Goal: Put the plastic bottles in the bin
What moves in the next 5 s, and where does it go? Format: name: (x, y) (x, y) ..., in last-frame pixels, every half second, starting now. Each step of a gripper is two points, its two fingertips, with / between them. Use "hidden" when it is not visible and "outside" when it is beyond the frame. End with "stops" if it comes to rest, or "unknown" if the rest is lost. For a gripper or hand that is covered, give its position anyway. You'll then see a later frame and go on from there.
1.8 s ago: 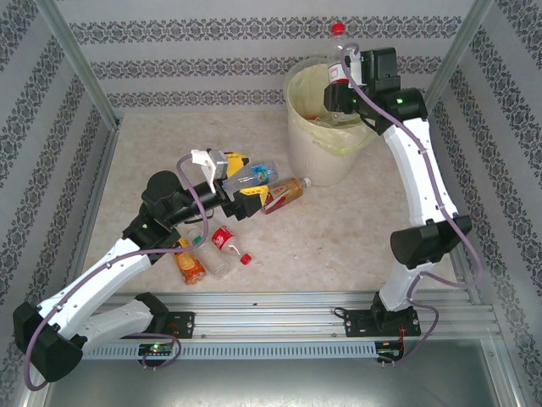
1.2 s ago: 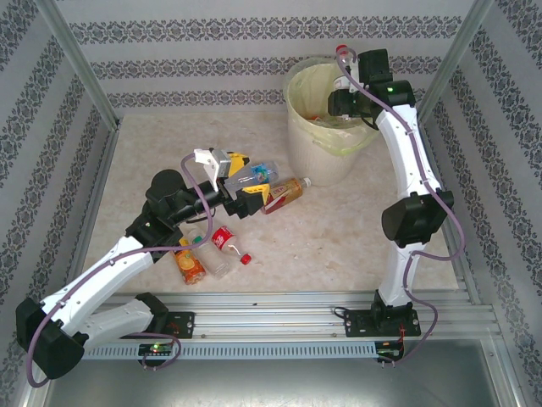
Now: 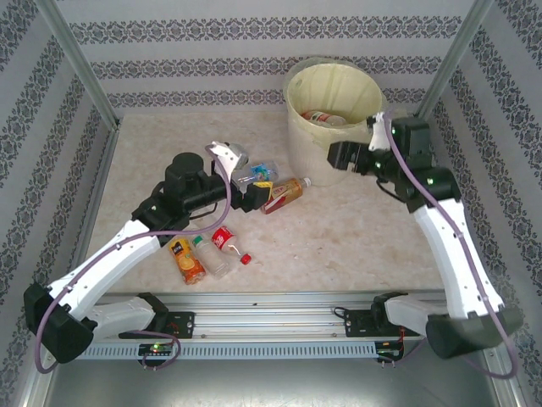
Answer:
amber tea bottle with white cap: (283, 194) (283, 194) (283, 194) (283, 194) (283, 195) (284, 201) (291, 200) (299, 197) (307, 194) (313, 173) (319, 138)
robot's left gripper: (248, 161)/(271, 184) (255, 174)/(277, 195) (260, 183)/(280, 202) (261, 184)/(280, 203) (261, 192)/(278, 209) (264, 205)/(277, 215) (275, 207)/(288, 215) (287, 205)/(299, 213) (288, 205)/(300, 213) (285, 200)/(303, 216) (269, 180)/(288, 203)
robot's right gripper: (331, 150)/(356, 153) (327, 207)/(350, 207) (328, 218)/(350, 219) (330, 221)/(352, 222) (329, 220)/(351, 221) (329, 215)/(350, 219) (326, 202)/(344, 215) (306, 193)/(324, 207) (300, 188)/(312, 198) (306, 182)/(318, 190) (318, 152)/(334, 153)

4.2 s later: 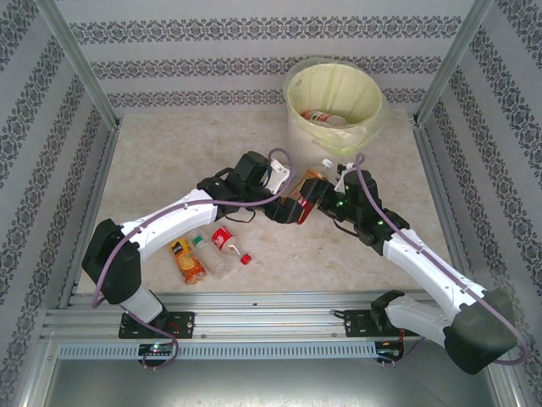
amber tea bottle with white cap: (310, 192) (316, 157) (322, 122) (329, 96) (327, 91) (323, 100) (329, 96) (335, 93) (337, 94) stops
robot's left gripper: (287, 202)/(302, 213) (279, 193)/(297, 213) (259, 171)/(280, 196) (252, 166)/(275, 191) (255, 169)/(278, 192) (258, 171)/(280, 195) (259, 171)/(280, 194) (258, 171)/(280, 194) (246, 165)/(270, 184) (240, 155)/(261, 173) (243, 163)/(260, 182)
robot's right gripper: (302, 187)/(313, 195) (312, 171)/(325, 176) (319, 124)/(337, 122) (323, 95)/(342, 92) (321, 84)/(339, 83) (310, 101)/(332, 99) (309, 95)/(337, 94) (319, 111)/(347, 110) (326, 171)/(352, 170) (323, 213)/(343, 212) (324, 217)/(345, 216)

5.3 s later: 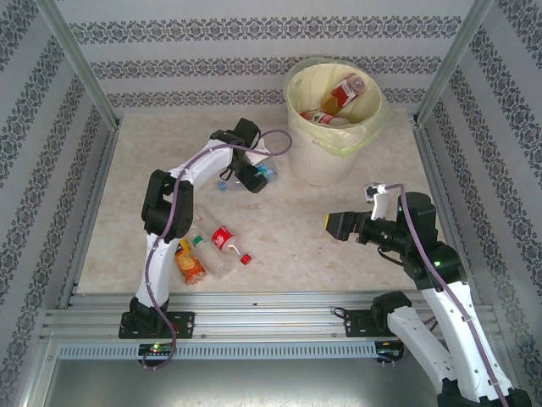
water bottle with blue label: (251, 177) (251, 184) (260, 168) (272, 170) (280, 174) (283, 176) (290, 173) (319, 149) (351, 104) (334, 88) (322, 83)
robot's left gripper: (240, 168)/(257, 186) (237, 188)/(249, 199) (252, 177)/(264, 184) (276, 184)/(282, 188) (287, 190)/(289, 192) (291, 192)/(290, 195) (289, 187)/(288, 196) (267, 166)/(276, 187) (250, 157)/(268, 179) (244, 159)/(265, 180) (239, 161)/(262, 182)
robot's right gripper: (324, 218)/(345, 217) (322, 218)/(342, 219) (321, 206)/(338, 211) (301, 183)/(314, 187) (288, 159)/(300, 161) (280, 155)/(290, 156) (285, 157)/(293, 157) (320, 134)/(335, 133) (355, 80)/(377, 82) (340, 57)/(359, 61) (319, 64)/(337, 68)

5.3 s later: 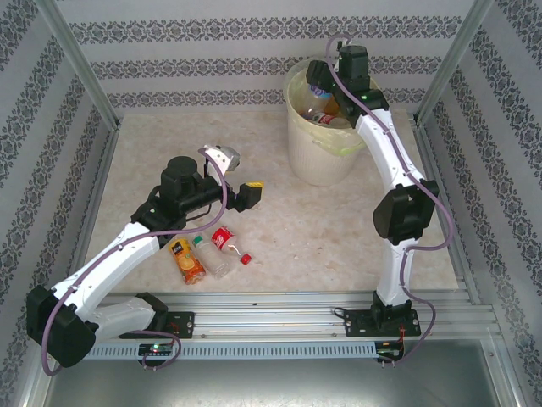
clear cola bottle with red label: (219, 233) (219, 233) (219, 233) (219, 233) (219, 233) (219, 233) (219, 233) (223, 231) (241, 224) (259, 217) (278, 210)
robot's left gripper: (240, 163)/(263, 184) (240, 163)/(263, 184) (234, 161)/(259, 180) (198, 187)/(230, 187) (182, 213)/(212, 203) (186, 221)/(213, 209) (192, 220)/(215, 207) (198, 215)/(214, 205) (219, 197)/(233, 188) (255, 181)/(266, 176) (265, 177)/(275, 174)
robot's right gripper: (317, 68)/(341, 74) (324, 62)/(352, 70) (330, 97)/(361, 101) (321, 176)/(347, 173) (312, 210)/(333, 209) (311, 210)/(330, 209) (310, 211)/(330, 210) (309, 211)/(329, 210) (300, 211)/(318, 212) (278, 208)/(295, 209) (266, 205)/(279, 207)

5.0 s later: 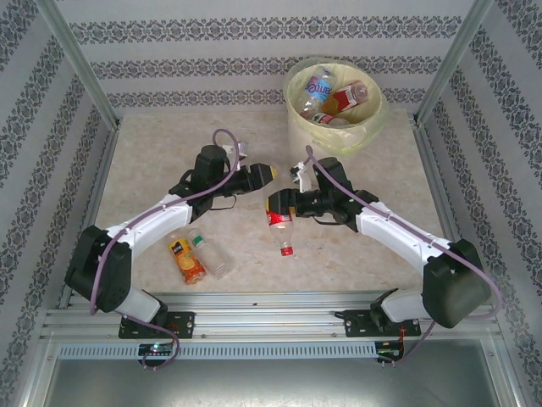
clear cola bottle with red label: (278, 210) (287, 204) (326, 163) (343, 116) (360, 70) (344, 78) (340, 87) stops
robot's left gripper: (265, 177)/(275, 174) (259, 170)/(276, 167) (260, 158)/(274, 171) (247, 163)/(265, 184) (240, 160)/(260, 181) (239, 159)/(260, 180) (239, 160)/(260, 181) (238, 159)/(260, 180) (231, 162)/(255, 180) (195, 193)/(225, 190) (180, 235)/(206, 225)
robot's right gripper: (266, 205)/(279, 207) (277, 200)/(287, 200) (315, 161)/(329, 161) (343, 99)/(360, 102) (352, 65)/(368, 71) (337, 71)/(354, 78) (340, 75)/(364, 86) (343, 87)/(371, 97) (330, 153)/(356, 156) (299, 214)/(318, 210) (299, 220)/(317, 215)

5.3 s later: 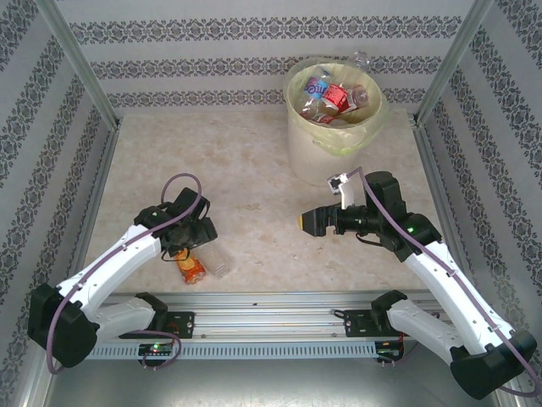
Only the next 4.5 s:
clear bottle with green neck band: (210, 255) (210, 255) (217, 254) (231, 248) (260, 231) (280, 228) (287, 229) (295, 219) (325, 157) (337, 108)
robot's left gripper: (183, 245)/(209, 234) (195, 249)/(219, 240) (203, 252)/(227, 243) (221, 250)/(241, 244) (253, 233)/(268, 231) (278, 228)/(289, 232) (281, 226)/(292, 231) (275, 218)/(295, 228) (250, 202)/(273, 214) (226, 209)/(254, 220)
robot's right gripper: (299, 220)/(318, 215) (299, 219)/(319, 214) (299, 219)/(320, 214) (300, 219)/(321, 214) (305, 209)/(327, 214) (291, 197)/(306, 204) (283, 198)/(292, 202) (293, 192)/(299, 195) (341, 124)/(350, 127) (350, 72)/(360, 76)

